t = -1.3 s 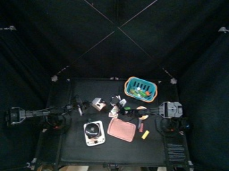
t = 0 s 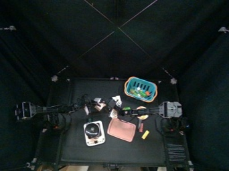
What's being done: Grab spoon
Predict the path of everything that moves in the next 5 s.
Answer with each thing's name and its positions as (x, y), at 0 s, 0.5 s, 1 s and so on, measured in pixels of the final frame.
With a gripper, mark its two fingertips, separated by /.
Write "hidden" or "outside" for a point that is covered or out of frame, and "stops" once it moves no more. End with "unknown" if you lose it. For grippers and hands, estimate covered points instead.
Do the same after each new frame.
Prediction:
robot's left gripper: (97, 101)/(99, 106) (97, 101)/(99, 106) (97, 101)/(99, 106) (97, 101)/(99, 106) (97, 101)/(99, 106) (97, 101)/(99, 106) (96, 100)/(98, 105) (98, 109)/(98, 115) (99, 106)/(100, 111) (99, 104)/(101, 109) (99, 105)/(100, 109)

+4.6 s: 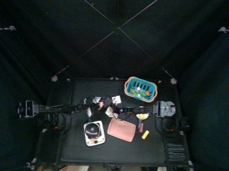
robot's left gripper: (99, 104)/(101, 109) (99, 105)/(100, 109) (98, 104)/(100, 109) (98, 104)/(100, 109) (99, 104)/(101, 109) (102, 102)/(103, 107) (103, 101)/(105, 105) (102, 100)/(104, 104) stops

